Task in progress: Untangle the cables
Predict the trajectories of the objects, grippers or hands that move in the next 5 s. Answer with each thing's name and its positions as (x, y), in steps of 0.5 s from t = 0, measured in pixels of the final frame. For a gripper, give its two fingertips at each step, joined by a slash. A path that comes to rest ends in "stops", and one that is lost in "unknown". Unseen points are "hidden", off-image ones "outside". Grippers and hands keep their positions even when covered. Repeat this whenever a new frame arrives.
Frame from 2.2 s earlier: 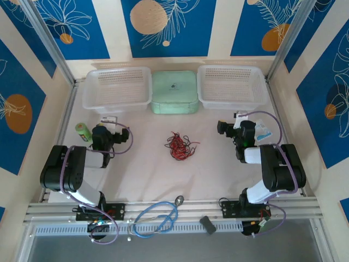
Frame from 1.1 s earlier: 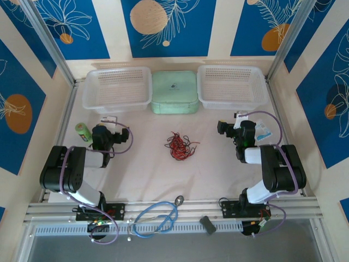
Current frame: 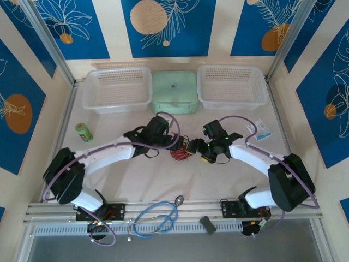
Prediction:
tangled red and black cable bundle: (180, 147) (180, 147) (179, 149) (178, 150) (177, 151) (176, 152) (176, 152) (175, 152) (178, 146) (187, 154) (187, 154)
short black cable: (183, 147) (183, 147) (181, 148) (179, 149) (178, 150) (177, 150) (177, 151) (177, 151) (181, 146) (188, 153) (188, 153)
robot's left gripper: (162, 136)/(180, 140) (167, 137)/(182, 139) (162, 140)/(165, 140) (164, 149)/(164, 149) (154, 151)/(161, 152) (147, 140)/(164, 141) (153, 142)/(170, 141) (168, 144)/(170, 144) (152, 138)/(155, 138) (144, 153)/(154, 153) (163, 140)/(177, 140)
robot's right gripper: (190, 151)/(202, 157) (184, 152)/(193, 159) (189, 153)/(189, 153) (194, 152)/(194, 152) (197, 154)/(205, 155) (192, 158)/(199, 163) (189, 156)/(195, 163) (189, 157)/(189, 158) (202, 144)/(202, 145) (204, 154)/(211, 156) (208, 150)/(217, 155)

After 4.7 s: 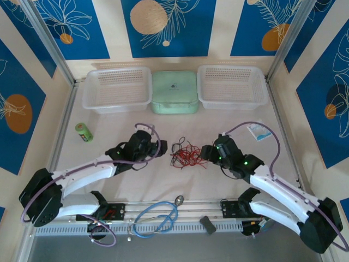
tangled red and black cable bundle: (187, 154) (187, 154) (187, 158) (190, 158) (193, 157) (195, 157) (196, 157) (194, 155) (188, 154) (184, 153) (183, 153)
short black cable: (188, 153) (188, 153) (190, 157) (193, 157) (196, 157) (197, 157) (197, 157) (198, 155) stops
robot's left gripper: (151, 143)/(164, 144) (168, 146)/(182, 146) (171, 155)/(177, 155) (159, 148)/(163, 148) (177, 146)/(187, 148) (184, 162)/(193, 162) (187, 164)/(191, 163) (179, 154)/(180, 154) (164, 148)/(165, 148) (163, 155)/(164, 155) (164, 154)/(165, 155)
robot's right gripper: (205, 151)/(217, 154) (201, 154)/(208, 159) (203, 155)/(208, 161) (206, 158)/(206, 158) (213, 158)/(214, 158) (213, 157)/(213, 157) (213, 157)/(213, 157) (214, 159)/(214, 159) (215, 160)/(215, 160) (204, 154)/(213, 158) (184, 154)/(197, 158)

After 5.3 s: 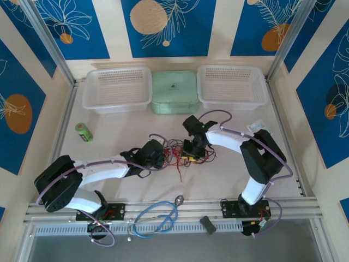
tangled red and black cable bundle: (183, 153) (186, 152) (187, 152) (187, 152) (188, 152) (186, 152) (180, 152) (176, 151) (175, 151) (173, 149) (173, 148)
short black cable: (196, 154) (204, 154) (206, 154) (206, 154) (206, 154) (204, 154) (198, 154) (193, 154) (192, 154) (193, 153) (196, 152)
robot's left gripper: (160, 155)/(161, 155) (151, 152)/(153, 152) (146, 153)/(155, 155) (160, 144)/(173, 147) (171, 147)/(176, 148) (158, 147)/(160, 148) (148, 146)/(150, 146) (137, 141)/(147, 143) (148, 154)/(162, 158) (146, 153)/(147, 153) (132, 144)/(135, 145)
robot's right gripper: (185, 157)/(190, 158) (199, 157)/(199, 157) (197, 159)/(206, 161) (196, 149)/(205, 157) (195, 151)/(197, 153) (202, 150)/(206, 153) (208, 154)/(214, 156) (209, 154)/(217, 157) (201, 154)/(213, 156) (211, 155)/(211, 155) (223, 151)/(223, 151)

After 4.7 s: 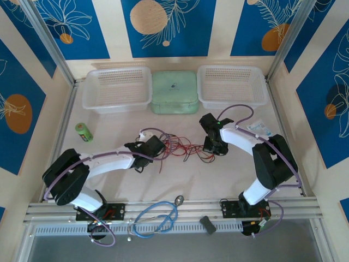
tangled red and black cable bundle: (172, 148) (174, 148) (177, 149) (178, 149) (177, 149) (178, 149) (178, 148) (178, 148) (180, 150) (170, 148) (166, 147)
short black cable: (194, 152) (197, 153) (201, 153) (200, 148) (197, 140) (199, 132) (203, 128) (206, 120) (210, 109) (225, 85) (224, 94)
robot's left gripper: (141, 149)/(142, 149) (131, 146)/(136, 146) (130, 142)/(144, 143) (139, 147)/(153, 150) (143, 149)/(157, 150) (142, 147)/(155, 148) (162, 148)/(174, 153) (196, 135)/(207, 145) (197, 134)/(205, 140) (180, 145)/(188, 150) (172, 139)/(185, 146)
robot's right gripper: (215, 152)/(216, 152) (220, 153)/(224, 153) (204, 147)/(215, 150) (195, 157)/(196, 157) (196, 135)/(196, 136) (201, 124)/(201, 124) (209, 129)/(209, 129) (210, 113)/(210, 113) (215, 100)/(215, 100) (231, 80)/(231, 80) (236, 79)/(236, 79)

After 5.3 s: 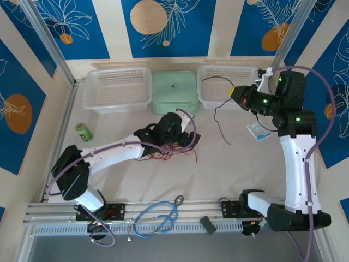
short black cable: (220, 105) (211, 113) (202, 122) (199, 126) (197, 126) (194, 126) (190, 125) (186, 121) (176, 100) (160, 93) (142, 91)
robot's left gripper: (184, 127)/(197, 136) (176, 126)/(189, 136) (172, 117)/(186, 128) (168, 113)/(182, 124) (174, 117)/(179, 121) (176, 118)/(176, 118) (170, 117)/(170, 117) (167, 114)/(168, 114) (157, 88)/(157, 88) (115, 57)/(115, 57) (100, 55)/(100, 55)
robot's right gripper: (230, 92)/(230, 92) (215, 110)/(215, 110) (204, 117)/(204, 117) (203, 120)/(203, 120) (200, 122)/(200, 122) (199, 120)/(199, 120) (189, 120)/(200, 122) (209, 136)/(219, 144) (205, 140)/(214, 148) (203, 148)/(212, 155) (200, 155)/(210, 162)

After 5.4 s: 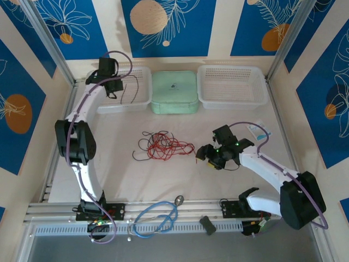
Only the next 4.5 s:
tangled red and black cable bundle: (164, 146) (164, 146) (164, 146) (164, 146) (164, 146) (164, 146) (163, 144) (165, 142) (168, 139) (169, 136)
robot's left gripper: (112, 85)/(114, 85) (113, 81)/(129, 78) (105, 95)/(123, 90) (104, 124)/(121, 117) (103, 125)/(120, 119) (103, 125)/(120, 119) (110, 129)/(125, 125) (139, 138)/(153, 138) (153, 132)/(166, 134) (156, 128)/(157, 128)
robot's right gripper: (199, 158)/(209, 163) (191, 159)/(200, 161) (169, 154)/(178, 153) (156, 146)/(162, 144) (158, 146)/(162, 145) (159, 147)/(162, 146) (162, 141)/(162, 141) (168, 122)/(168, 122) (169, 123)/(170, 123) (179, 117)/(179, 117)

